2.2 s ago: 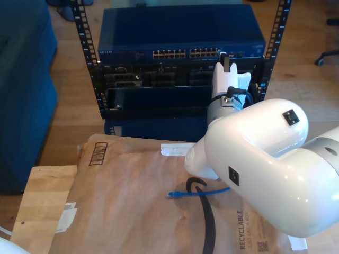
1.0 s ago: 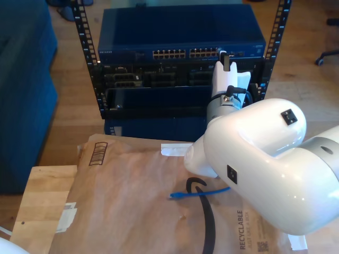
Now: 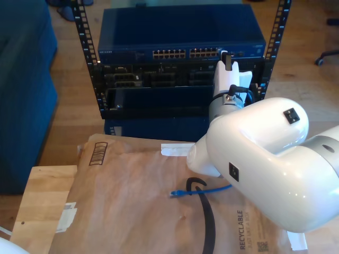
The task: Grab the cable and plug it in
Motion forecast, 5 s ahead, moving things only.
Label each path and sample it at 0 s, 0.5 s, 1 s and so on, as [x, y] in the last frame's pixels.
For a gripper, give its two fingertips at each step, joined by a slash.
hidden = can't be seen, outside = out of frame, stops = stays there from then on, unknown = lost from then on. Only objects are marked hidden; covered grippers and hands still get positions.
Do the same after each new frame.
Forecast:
robot's right gripper: [224, 56]/[224, 59] [223, 54]/[222, 57] [217, 56]/[216, 59] [216, 52]/[216, 55] [221, 53]/[220, 56] [225, 68]/[224, 83] [222, 67]/[230, 92] [301, 96]/[332, 116] outside outside outside

